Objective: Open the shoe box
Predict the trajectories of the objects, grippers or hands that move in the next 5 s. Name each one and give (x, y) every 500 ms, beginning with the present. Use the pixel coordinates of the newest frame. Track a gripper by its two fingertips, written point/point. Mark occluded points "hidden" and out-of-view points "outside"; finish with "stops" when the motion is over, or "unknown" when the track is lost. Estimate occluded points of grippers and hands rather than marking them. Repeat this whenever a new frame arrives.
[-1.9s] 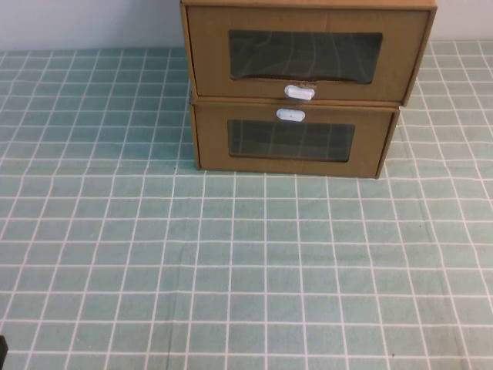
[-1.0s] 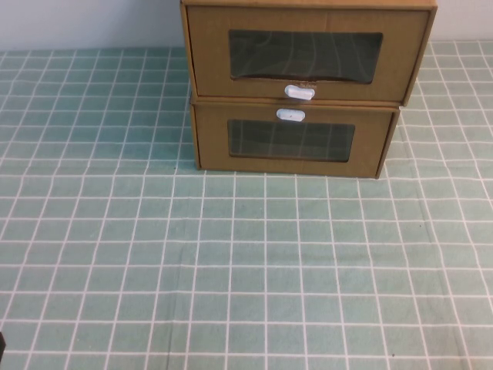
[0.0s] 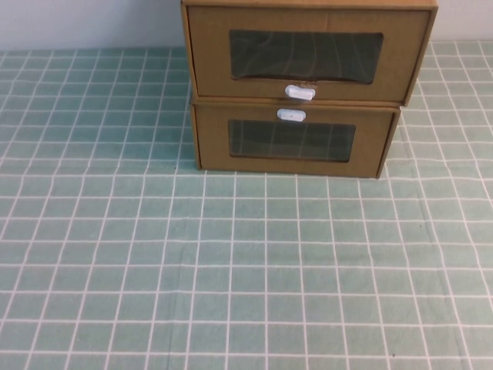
brown cardboard shoe box drawer with window: (306, 51) (306, 51) (306, 51) (306, 51) (307, 53) (309, 58) (311, 62) stops
right gripper: outside outside outside outside (426, 18)/(444, 22) (400, 58)/(416, 64) (372, 61)/(388, 67) (354, 62)/(370, 66) (340, 62)/(355, 65) (325, 62)/(340, 64) (311, 61)/(326, 63)

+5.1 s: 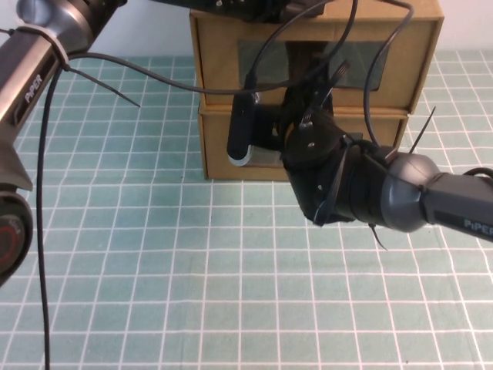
brown cardboard shoe box drawer with window: (313, 61) (312, 89) (312, 101) (313, 110) stops
left gripper: (322, 2)/(323, 12) (316, 1)/(316, 9) outside outside outside outside (55, 166)/(54, 177) outside outside (8, 335)/(19, 338) (8, 335)/(19, 338)
right gripper: (308, 61)/(323, 62) (315, 107)/(329, 111) (308, 130)/(325, 136) (298, 148)/(318, 156) outside outside outside outside outside outside outside

